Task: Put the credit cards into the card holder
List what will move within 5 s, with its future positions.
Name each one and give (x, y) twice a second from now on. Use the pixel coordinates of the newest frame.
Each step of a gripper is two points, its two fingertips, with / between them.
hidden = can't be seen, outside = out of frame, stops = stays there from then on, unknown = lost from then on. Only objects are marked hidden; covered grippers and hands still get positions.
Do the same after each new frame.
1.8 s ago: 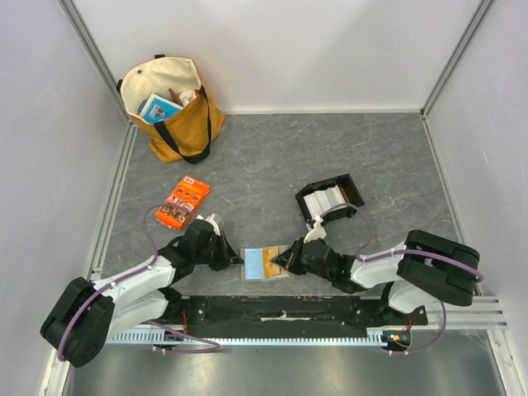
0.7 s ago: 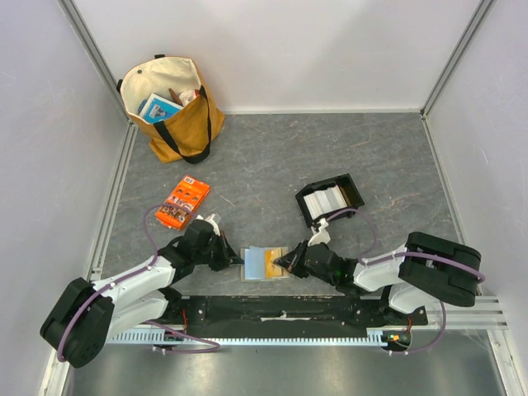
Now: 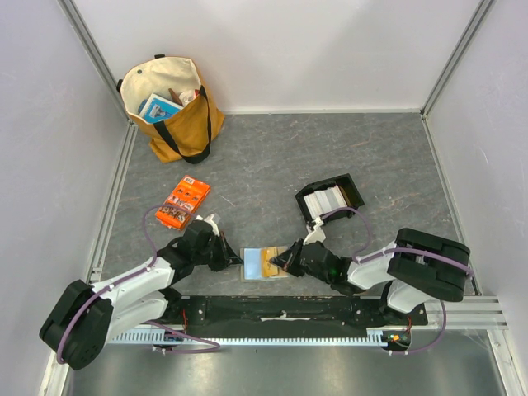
gold credit card: (270, 262) (269, 262) (268, 263) (265, 263) (266, 264) (266, 264) (264, 264) (261, 264) (258, 264) stops
robot's right gripper: (271, 260)/(271, 260) (268, 260)/(268, 260) (272, 261)/(272, 261) (267, 263)/(267, 263) (263, 259)/(271, 262) (271, 260)/(272, 260) (266, 262)/(266, 262) (268, 259)/(276, 260) (259, 263)/(266, 264) stops

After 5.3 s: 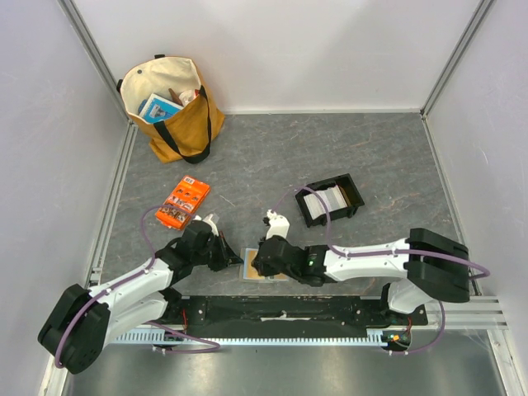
robot's right gripper: (253, 263)/(253, 263) (262, 274)/(262, 274) (261, 275)/(261, 275) (264, 276)/(264, 276) (263, 265)/(270, 264) (256, 260)/(265, 260) (257, 262)/(266, 262) (257, 264)/(262, 263) (254, 264)/(261, 263) (265, 248)/(276, 247) (287, 254)/(299, 252)

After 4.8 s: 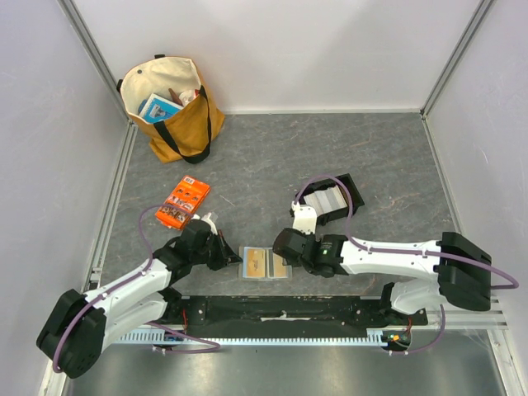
grey folding card holder: (265, 263) (265, 263) (266, 262) (266, 262) (266, 262) (266, 262) (272, 261) (279, 260) stops
robot's left gripper: (241, 260)/(241, 260) (241, 260)/(241, 260) (241, 259)/(241, 259) (242, 258)/(242, 258) (242, 258)/(242, 258) (243, 256)/(243, 256) (254, 253)/(254, 253) (268, 254)/(268, 254) (276, 257)/(281, 256) (280, 262)/(287, 260) (274, 256)/(281, 255)
robot's right gripper: (285, 253)/(297, 252) (292, 255)/(301, 254) (294, 254)/(299, 254) (294, 254)/(298, 254) (296, 256)/(297, 256) (295, 256)/(295, 256) (287, 257)/(287, 257) (288, 257)/(288, 257) (294, 253)/(294, 253) stops

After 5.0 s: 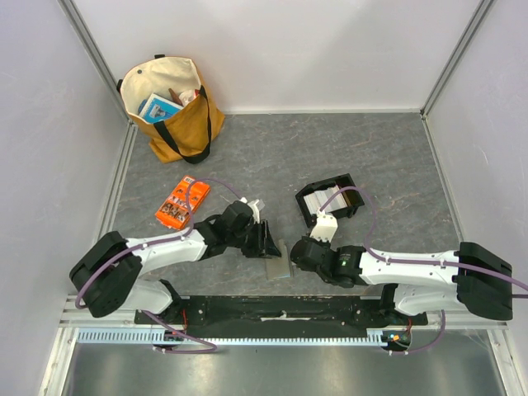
robot's left gripper: (273, 255)/(280, 254) (267, 252)/(271, 252) (266, 254)/(266, 254) (268, 258)/(268, 258) (273, 256)/(273, 256) stops
robot's right gripper: (298, 254)/(298, 254) (298, 254)/(298, 254) (298, 254)/(298, 254) (297, 253)/(297, 253) (296, 253)/(296, 253) (293, 255)/(293, 255) (282, 257)/(286, 257) (297, 243)/(298, 243) (312, 255)/(312, 255) (302, 255)/(302, 255) (299, 256)/(299, 256)

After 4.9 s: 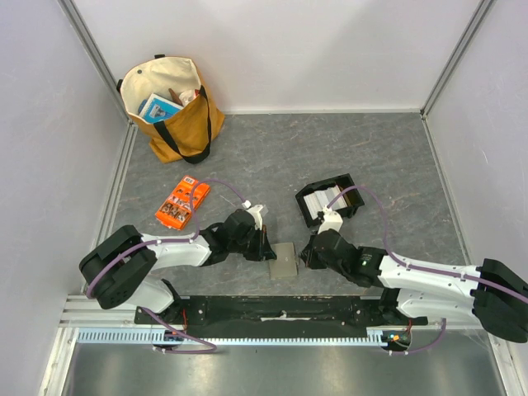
robot's right gripper: (299, 254)/(299, 254) (297, 258)/(297, 258) (297, 254)/(297, 254) (295, 256)/(295, 256) (293, 257)/(293, 257) (292, 257)/(292, 257) (291, 256)/(291, 256) (292, 258)/(292, 258) (295, 253)/(295, 253) (306, 246)/(306, 246) (300, 248)/(300, 248)

